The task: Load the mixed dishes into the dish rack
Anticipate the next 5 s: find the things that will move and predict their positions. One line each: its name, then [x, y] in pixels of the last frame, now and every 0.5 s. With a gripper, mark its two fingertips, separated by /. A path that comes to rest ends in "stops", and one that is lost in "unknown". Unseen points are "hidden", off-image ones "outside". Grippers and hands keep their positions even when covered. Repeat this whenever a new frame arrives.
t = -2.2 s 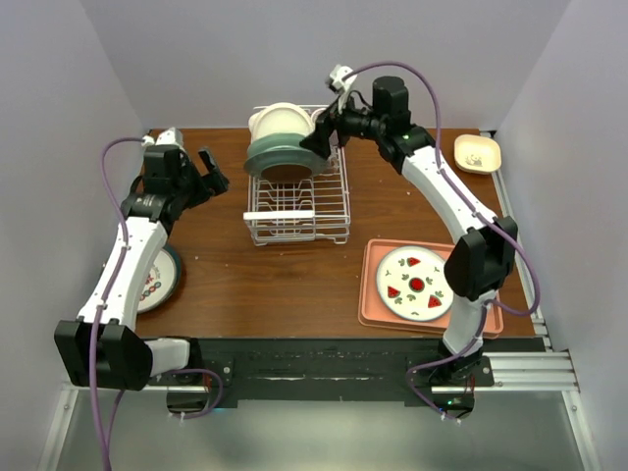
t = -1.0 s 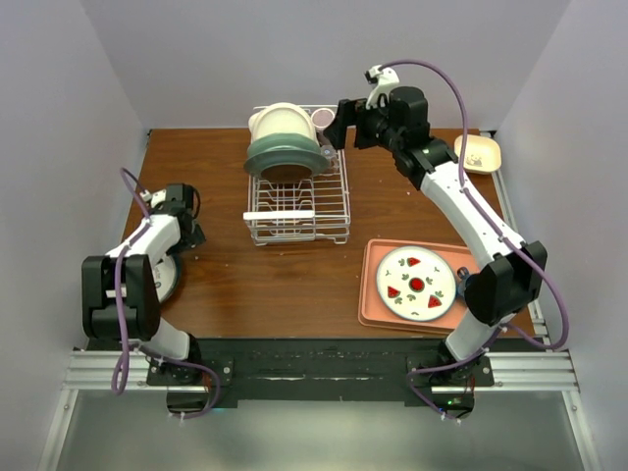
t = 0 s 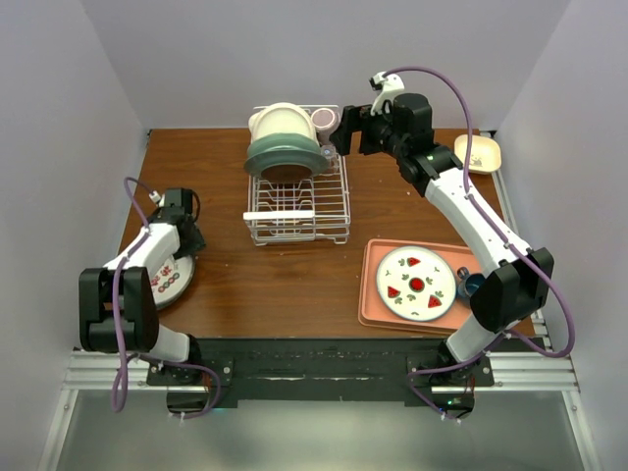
white plate with red pattern: [157, 274] [157, 274] [155, 266] [160, 252] [172, 233] [191, 213] [211, 196] [242, 191] [253, 192] [253, 194] [273, 185]
robot's left gripper: [186, 254]/[197, 249] [186, 252]/[190, 250] [173, 234]/[175, 233] [166, 221]/[168, 221] [172, 210]/[174, 210] [191, 190]/[192, 190] [209, 182]/[210, 182] [237, 178]/[237, 178] [263, 177]/[263, 177] stops
robot's right gripper: [332, 137]/[364, 130] [332, 137]/[363, 130] [326, 137]/[355, 130] [320, 135]/[347, 127] [312, 139]/[335, 128] [290, 161]/[301, 133] [269, 184]/[271, 145] [267, 185]/[266, 143] [269, 191]/[265, 151] [268, 196]/[267, 187] [269, 191]/[269, 189]

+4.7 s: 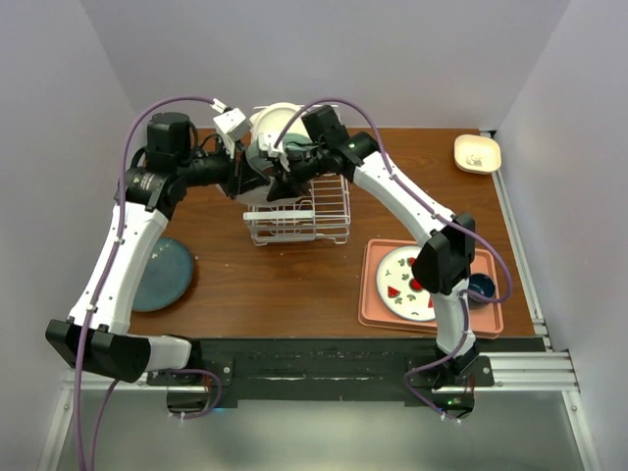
white plate with red pattern: [269, 193] [276, 177] [287, 171] [288, 178] [286, 178] [285, 174] [283, 172] [283, 175] stops
robot's left gripper: [270, 179]/[270, 179] [256, 171]/[256, 172] [225, 154]/[255, 166] [225, 160]/[256, 170] [230, 165]/[259, 176] [230, 168]/[260, 178] [230, 169]/[260, 180] [232, 173]/[261, 183] [233, 176]/[262, 185] [233, 176]/[262, 185] [176, 196]/[209, 185]
robot's right gripper: [268, 197]/[268, 195] [272, 186]/[272, 185] [295, 177]/[295, 175] [293, 185]/[293, 183] [291, 185]/[291, 183] [287, 178]/[287, 177] [286, 181]/[286, 180] [284, 180]/[284, 178] [291, 190]/[294, 174] [301, 184]/[306, 161] [310, 170]/[326, 144]

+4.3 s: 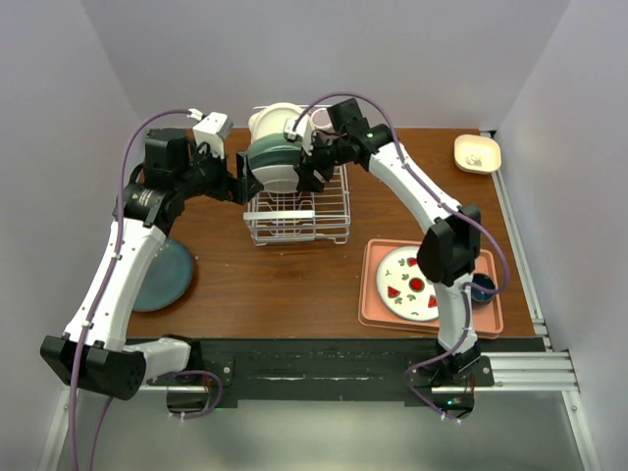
dark teal plate: [155, 275] [155, 275] [155, 275] [155, 275] [161, 263] [167, 251] [176, 240] [188, 230] [189, 220] [220, 189] [238, 188]
robot's left gripper: [233, 176]/[262, 185] [214, 177]/[247, 179] [163, 246]/[193, 233] [171, 258]/[194, 251] [178, 253]/[178, 253] [187, 242]/[188, 242] [201, 215]/[202, 215] [199, 210]/[201, 210] [198, 203]/[200, 202] [223, 177]/[224, 178] [236, 186]/[237, 186]
robot's right gripper: [298, 189]/[303, 168] [308, 183]/[318, 156] [314, 156]/[336, 134] [316, 153]/[340, 133] [317, 153]/[341, 134] [317, 153]/[341, 134] [302, 165]/[320, 142] [262, 182]/[275, 155] [260, 175]/[272, 147] [265, 183]/[271, 148] [271, 187]/[269, 144]

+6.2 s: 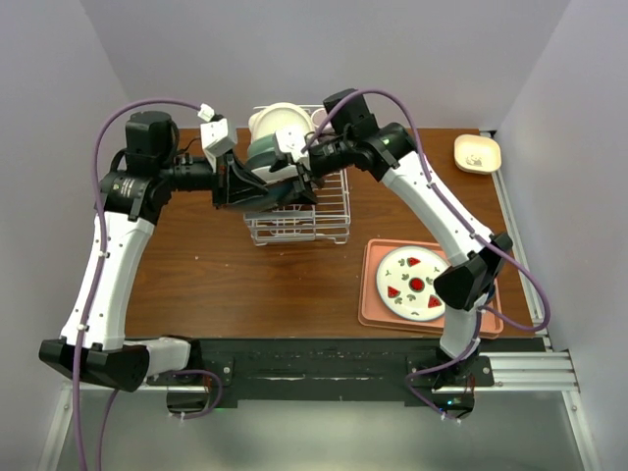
dark teal plate: [264, 195] [297, 198] [326, 197] [344, 187] [348, 183] [348, 183] [348, 183] [348, 183] [347, 181] [344, 177] [342, 175]
robot's left gripper: [269, 186]/[269, 187] [272, 186]/[272, 187] [253, 144]/[266, 162] [247, 144]/[263, 160] [249, 150]/[267, 165] [254, 150]/[274, 169] [297, 160]/[317, 183] [327, 166]/[348, 190] [354, 180]/[374, 206] [362, 184]/[373, 197] [357, 181]/[358, 182]
robot's right gripper: [278, 203]/[270, 172] [280, 207]/[275, 187] [285, 180]/[283, 166] [293, 174]/[293, 174] [316, 156]/[324, 146] [355, 136]/[380, 125] [372, 156]/[398, 155] [369, 169]/[389, 171] [369, 168]/[388, 172] [376, 164]/[394, 170] [387, 155]/[405, 163]

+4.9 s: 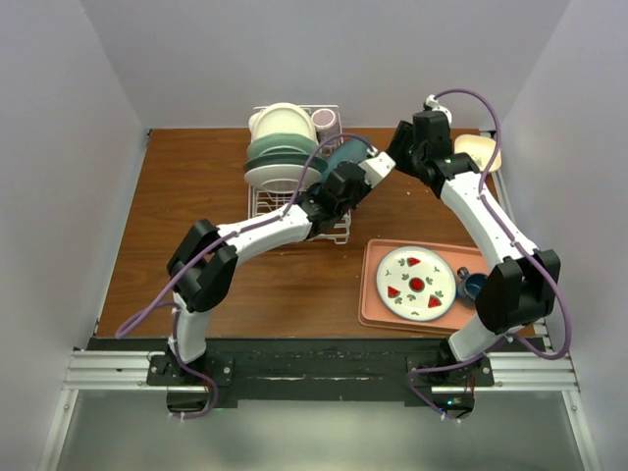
dark teal plate: [342, 175] [341, 177] [341, 178] [337, 168] [327, 160] [309, 175] [299, 187] [289, 197] [285, 194] stops
robot's left gripper: [358, 182]/[359, 183] [358, 181]/[359, 182] [361, 188]/[361, 189] [359, 180]/[359, 181] [323, 163]/[323, 164] [302, 180]/[302, 181] [293, 196]/[293, 197] [284, 202]/[284, 202] [281, 200]/[281, 201] [279, 193]/[279, 194] [281, 191]/[281, 192]
robot's right gripper: [385, 156]/[403, 163] [387, 144]/[415, 157] [398, 116]/[430, 133] [405, 115]/[437, 133] [406, 118]/[438, 136] [406, 119]/[438, 137] [404, 120]/[435, 137] [399, 125]/[429, 142] [395, 131]/[425, 147] [389, 134]/[418, 150] [321, 164]/[338, 140]

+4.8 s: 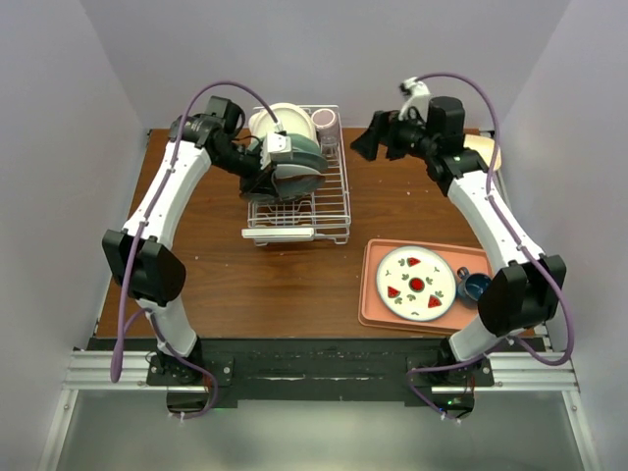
robot's left gripper: [280, 191]/[280, 192] [280, 195]/[280, 196] [279, 198]/[279, 199] [280, 198]/[280, 199] [275, 199]/[275, 200] [237, 121]/[262, 151] [227, 124]/[257, 145] [212, 116]/[248, 136] [211, 122]/[248, 142] [215, 123]/[251, 143] [230, 146]/[262, 161]
robot's right gripper: [352, 145]/[378, 139] [298, 190]/[302, 156] [292, 193]/[291, 174] [291, 202]/[288, 183] [286, 200]/[285, 197] [283, 188]/[282, 185] [276, 179]/[276, 177] [276, 178]/[276, 176] [279, 174]/[279, 172] [277, 166]/[277, 155] [291, 155]/[300, 135]

